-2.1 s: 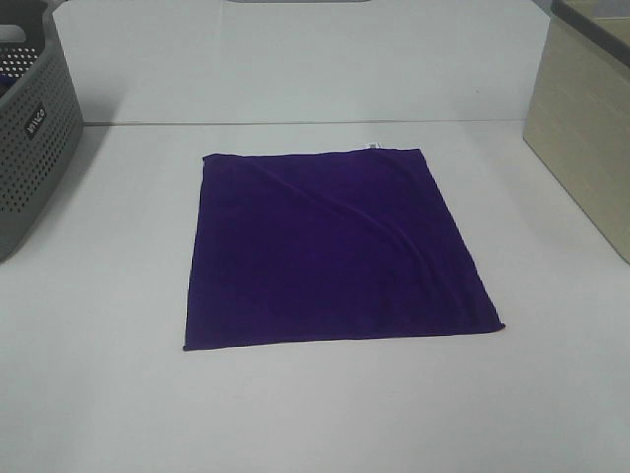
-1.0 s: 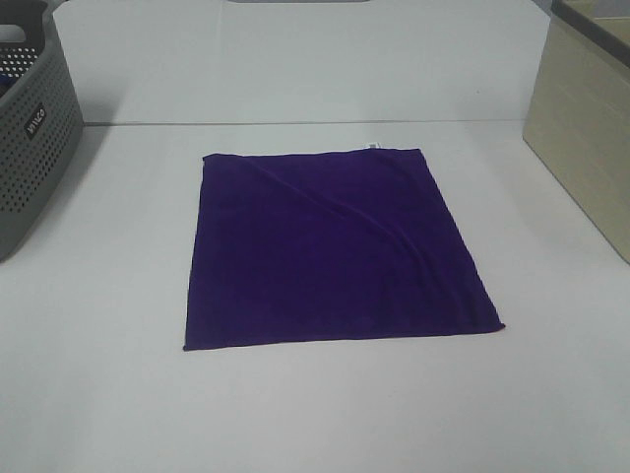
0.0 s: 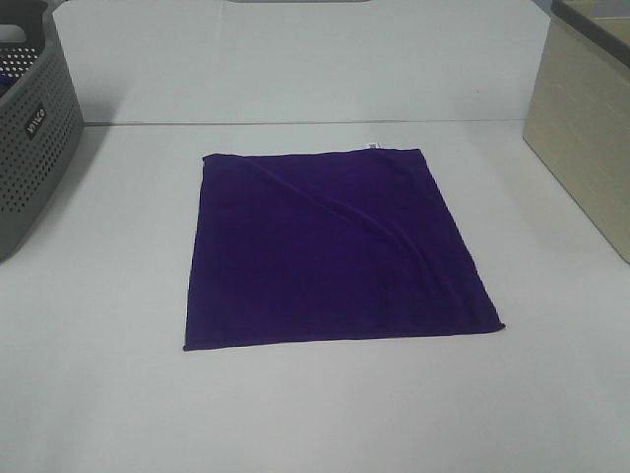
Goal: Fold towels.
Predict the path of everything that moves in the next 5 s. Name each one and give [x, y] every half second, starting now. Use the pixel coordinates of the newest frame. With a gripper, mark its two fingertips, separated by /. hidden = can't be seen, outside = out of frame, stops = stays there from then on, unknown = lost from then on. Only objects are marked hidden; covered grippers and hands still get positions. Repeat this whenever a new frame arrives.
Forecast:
left black gripper: outside outside outside outside outside outside outside [117, 256]/[48, 280] [139, 279]/[75, 312] [148, 259]/[87, 292] [171, 266]/[110, 301]
right black gripper: outside outside outside outside outside [622, 118]/[628, 163] [580, 154]/[608, 200] [519, 205]/[577, 252] [515, 212]/[577, 253] [510, 252]/[574, 288] [498, 242]/[556, 274]

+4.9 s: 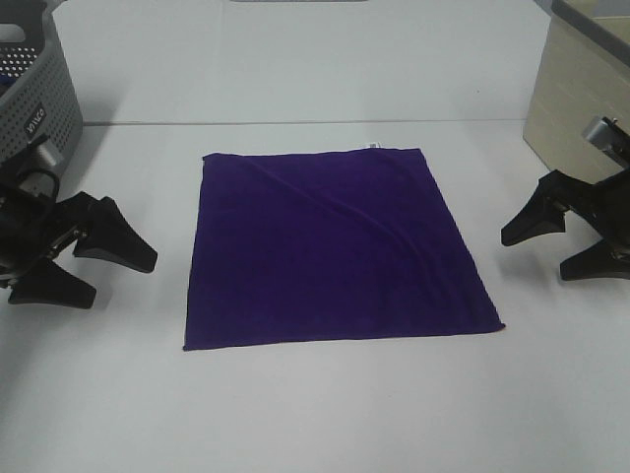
purple towel: [329, 250] [329, 250] [329, 250] [329, 249] [328, 247] [325, 244] [323, 235] [326, 184] stops
left black gripper: [155, 263]/[93, 300] [211, 275]/[153, 306] [212, 276]/[154, 308] [249, 284]/[193, 308] [267, 289]/[221, 303] [229, 281]/[207, 290] [211, 263]/[203, 270] [230, 171]/[223, 176] [236, 166]/[228, 170] [241, 172]/[233, 177] [241, 172]/[208, 177]
right black gripper: [503, 238]/[562, 272] [484, 249]/[539, 280] [483, 249]/[535, 282] [428, 277]/[466, 296] [411, 291]/[439, 296] [424, 278]/[438, 283] [429, 248]/[436, 254] [415, 137]/[421, 141] [399, 152]/[406, 156] [401, 154]/[408, 158] [397, 155]/[433, 159]

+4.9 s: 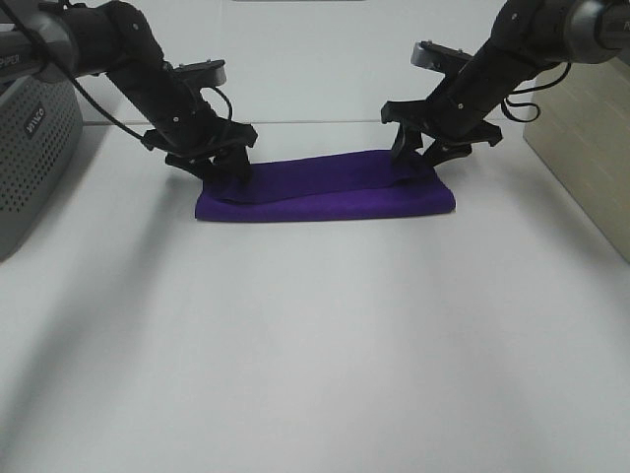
purple towel: [326, 188] [326, 188] [326, 188] [326, 188] [331, 189] [349, 191] [314, 186] [312, 186] [333, 187] [338, 186] [342, 186]
left black gripper: [247, 178]/[219, 182] [224, 155]/[178, 162] [202, 163]/[156, 180] [217, 173]/[170, 193] [273, 184]/[220, 194] [272, 207]/[261, 211] [243, 176]/[236, 180] [269, 171]/[262, 176] [329, 174]/[322, 178] [364, 150]/[354, 156] [393, 137]/[355, 148]
right black gripper: [394, 160]/[424, 164] [408, 140]/[455, 146] [419, 140]/[474, 147] [419, 140]/[475, 147] [419, 140]/[475, 148] [417, 139]/[472, 148] [420, 116]/[477, 126] [425, 87]/[484, 99] [426, 68]/[487, 82] [424, 65]/[484, 79] [424, 39]/[486, 58]

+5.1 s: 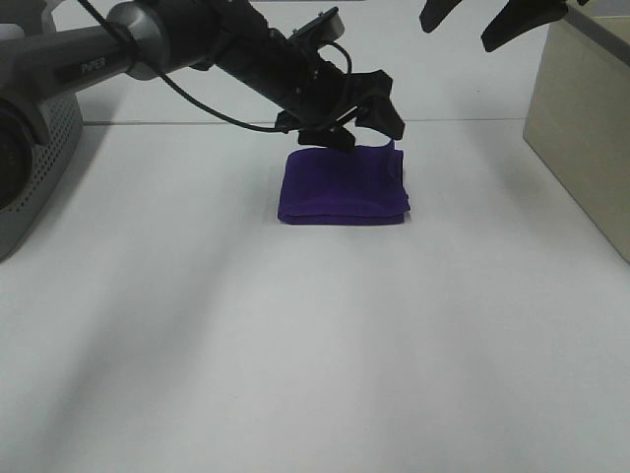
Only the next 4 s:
left black gripper: [401, 135]/[351, 148] [267, 100]/[207, 103] [191, 71]/[127, 69] outside outside outside outside outside outside
right black gripper: [425, 30]/[487, 49] [450, 36]/[520, 49] outside outside outside outside outside outside outside

